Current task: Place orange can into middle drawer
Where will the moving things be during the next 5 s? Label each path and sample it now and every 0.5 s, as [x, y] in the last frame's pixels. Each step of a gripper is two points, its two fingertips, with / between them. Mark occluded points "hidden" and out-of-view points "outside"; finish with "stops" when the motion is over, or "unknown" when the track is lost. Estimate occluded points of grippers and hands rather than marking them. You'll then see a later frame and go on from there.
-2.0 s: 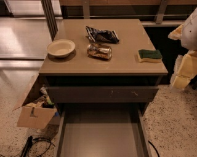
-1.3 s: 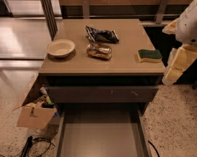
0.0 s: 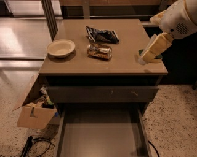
robot gripper: [141, 62]/[151, 20] [123, 57]/[132, 17] [108, 55]/[116, 19] [100, 54]/[107, 23] [98, 57]/[107, 29] [97, 60]/[105, 35] [94, 65]/[103, 41] [93, 63]/[100, 44] [94, 60]/[99, 47] stops

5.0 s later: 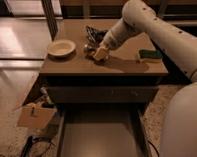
orange can: [96, 52] [101, 48] [108, 50] [117, 56] [127, 65] [122, 71] [107, 91] [104, 101] [102, 111] [101, 115] [101, 119]
robot gripper: [95, 59]/[99, 47] [100, 56]/[104, 42] [107, 59]/[113, 44] [116, 66]/[122, 50] [124, 77]/[131, 59] [120, 81]/[126, 64] [106, 102]/[111, 85] [103, 112]/[108, 95] [100, 121]/[106, 105] [99, 125]/[105, 110] [99, 128]/[104, 115]

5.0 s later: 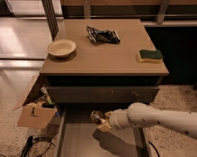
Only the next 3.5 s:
orange can: [101, 119] [101, 121] [101, 123] [102, 125] [102, 126] [102, 127] stops
robot gripper: [99, 128]/[104, 115] [99, 130]/[104, 117] [99, 131]/[105, 119] [99, 133]/[105, 121] [99, 134]/[105, 122] [100, 135]/[105, 123] stops

